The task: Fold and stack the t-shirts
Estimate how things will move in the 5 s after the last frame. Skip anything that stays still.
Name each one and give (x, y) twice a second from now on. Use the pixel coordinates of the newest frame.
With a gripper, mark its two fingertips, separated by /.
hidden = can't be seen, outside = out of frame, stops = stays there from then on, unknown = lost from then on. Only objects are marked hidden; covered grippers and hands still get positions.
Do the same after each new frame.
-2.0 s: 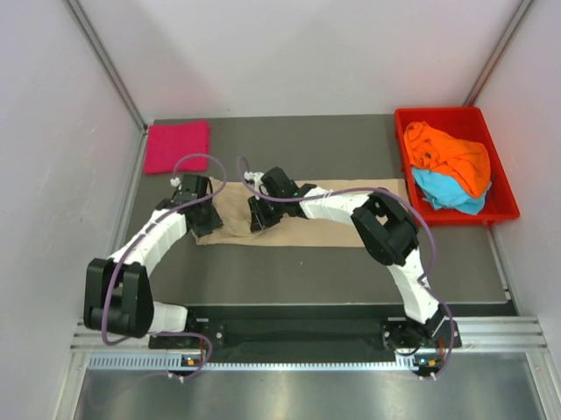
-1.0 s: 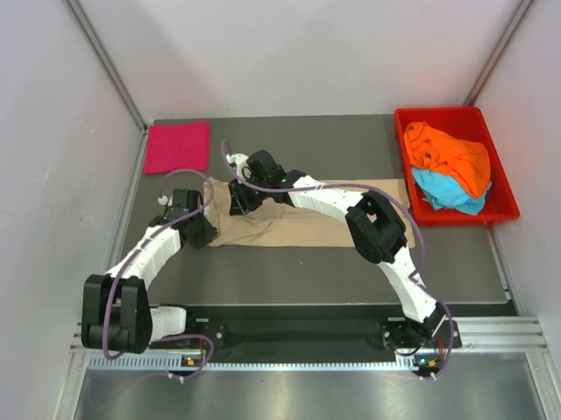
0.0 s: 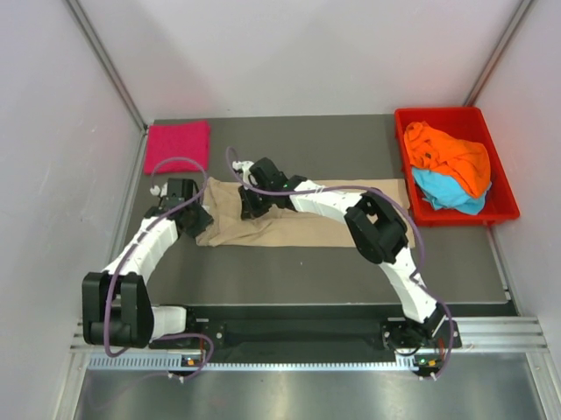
robot's left gripper: (204, 228)/(210, 223) (198, 212)/(207, 205) (208, 222)/(219, 213) (215, 220)/(225, 213) (226, 204)/(226, 204) (226, 196)/(226, 196) (224, 187)/(224, 187) (218, 197)/(227, 192) (230, 194)/(230, 194) (228, 187)/(228, 187) (213, 183)/(219, 180)
robot's right gripper: (242, 218)/(242, 218) (242, 200)/(242, 200) (246, 192)/(246, 192) (250, 190)/(250, 190) (249, 190)/(249, 190) (255, 191)/(255, 191) (262, 188)/(262, 188) (264, 185)/(264, 185) (266, 187)/(266, 187) (266, 179)/(266, 179) (282, 185)/(289, 184)

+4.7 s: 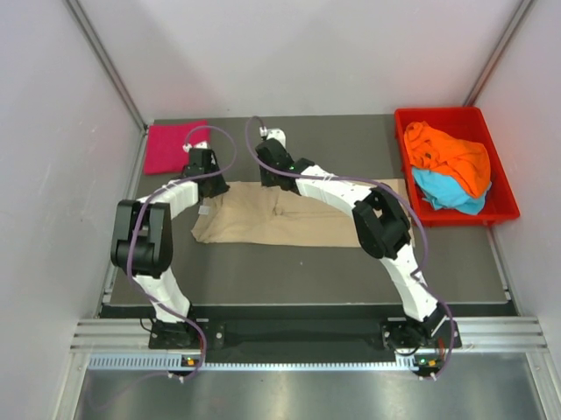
beige t-shirt: (303, 213) (303, 213) (305, 213) (305, 214) (304, 214) (301, 215) (301, 215) (301, 215) (299, 217) (297, 219) (293, 224)
robot's left gripper: (224, 189)/(227, 188) (215, 206)/(221, 203) (200, 241)/(204, 238) (190, 237)/(199, 229) (196, 248)/(197, 246) (176, 251)/(182, 243) (186, 247)/(195, 235) (190, 243)/(190, 243) (188, 242)/(188, 242) (185, 240)/(185, 240) (171, 239)/(177, 232)
robot's right gripper: (265, 178)/(270, 177) (287, 184)/(294, 184) (302, 194)/(308, 193) (318, 191)/(326, 191) (323, 193)/(332, 192) (338, 211)/(347, 211) (366, 210)/(376, 211) (401, 231)/(412, 238) (401, 241)/(410, 247) (403, 252)/(403, 252) (391, 271)/(397, 274)

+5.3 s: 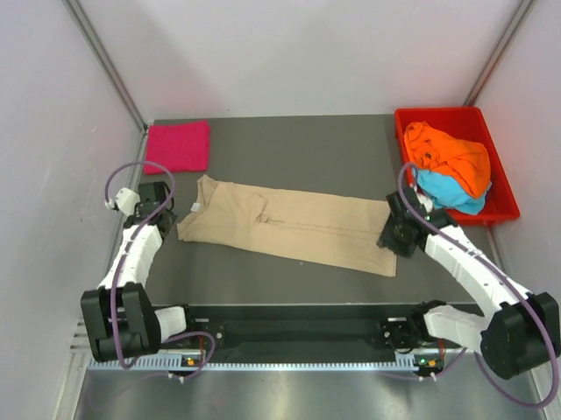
robot's left gripper: (158, 233)/(166, 222) (176, 240)/(182, 230) (203, 198)/(210, 190) (209, 194)/(221, 186) (214, 186)/(228, 180) (217, 183)/(232, 178) (226, 179)/(240, 174) (221, 161)/(236, 157) (202, 194)/(214, 188) (199, 195)/(205, 191) (198, 193)/(204, 190)
robot's right gripper: (382, 246)/(394, 252) (308, 173)/(323, 167) (297, 191)/(309, 184) (302, 190)/(314, 180) (300, 190)/(312, 178) (298, 202)/(311, 190) (298, 206)/(310, 194) (297, 205)/(311, 195) (304, 201)/(319, 193) (367, 200)/(384, 201) (391, 225)/(407, 232)

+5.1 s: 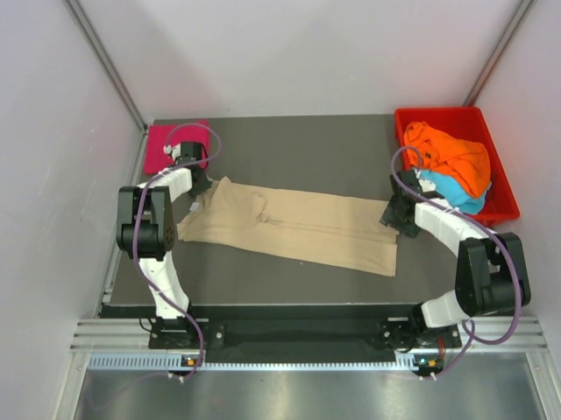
beige t-shirt: (291, 227) (291, 227) (291, 227) (298, 230) (307, 222) (312, 206) stops
robot's left gripper: (199, 192)/(203, 190) (202, 190)/(202, 190) (202, 190)/(202, 190) (217, 183)/(217, 183) (241, 162)/(241, 162) (262, 130)/(262, 130) (242, 125)/(253, 116) (279, 222)/(290, 217) (325, 260)/(335, 254) (325, 278)/(334, 272) (330, 277)/(330, 277)
robot's right gripper: (390, 225)/(406, 233) (391, 227)/(403, 234) (395, 230)/(395, 230) (407, 250)/(407, 250) (404, 217)/(417, 229) (388, 177)/(407, 192) (379, 180)/(404, 195) (391, 185)/(419, 201) (399, 191)/(429, 207) (404, 192)/(435, 207) (406, 191)/(436, 207)

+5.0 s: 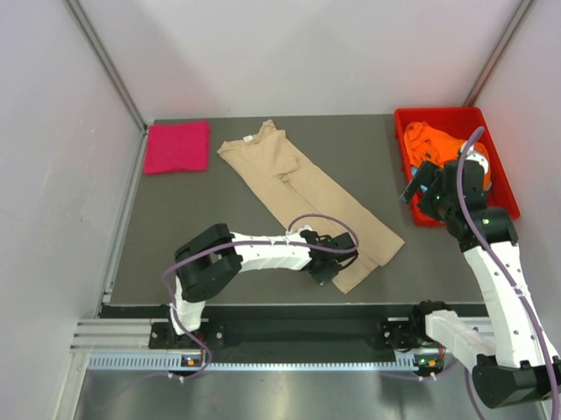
beige t-shirt: (310, 205) (300, 216) (292, 222) (289, 223) (288, 224) (288, 224) (288, 224) (288, 224) (288, 224) (288, 223) (286, 217)
robot's left gripper: (330, 277)/(330, 277) (303, 288)/(303, 288) (277, 293)/(277, 293) (265, 300)/(267, 299) (257, 309)/(267, 306) (262, 316)/(271, 314) (273, 316)/(281, 313) (272, 316)/(279, 313) (272, 315)/(277, 314) (277, 314)/(277, 314) (275, 299)/(275, 299)
robot's right gripper: (406, 191)/(436, 208) (385, 224)/(414, 236) (364, 266)/(386, 273) (348, 287)/(363, 290) (351, 288)/(358, 290) (350, 288)/(357, 290) (348, 289)/(355, 290) (348, 289)/(355, 290) (348, 289)/(355, 291) (355, 288)/(355, 288) (349, 278)/(349, 278)

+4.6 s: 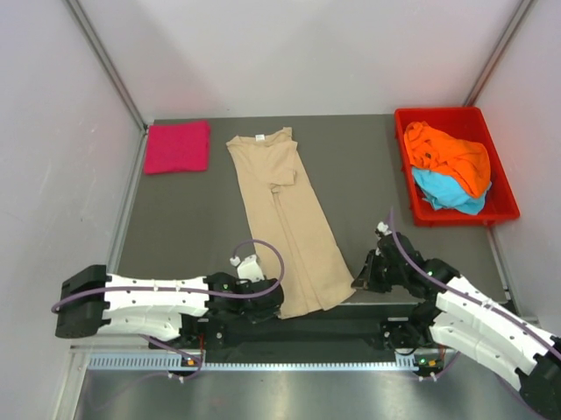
beige t-shirt: (288, 223) (285, 214) (281, 199) (278, 190) (277, 187) stops
robot's left gripper: (278, 312)/(278, 312) (270, 289)/(270, 289) (257, 233)/(257, 233) (246, 210)/(246, 210) (246, 196)/(246, 196) (245, 195)/(245, 195) (230, 189)/(233, 187) (250, 205)/(250, 205) (252, 194)/(252, 194) (240, 193)/(242, 192) (230, 191)/(236, 188)
robot's right gripper: (353, 285)/(353, 285) (342, 263)/(342, 263) (312, 205)/(312, 205) (305, 180)/(305, 180) (307, 179)/(307, 179) (307, 175)/(307, 175) (310, 174)/(318, 175) (315, 174)/(317, 174) (302, 178)/(304, 179) (300, 170)/(302, 170) (301, 175)/(307, 174)

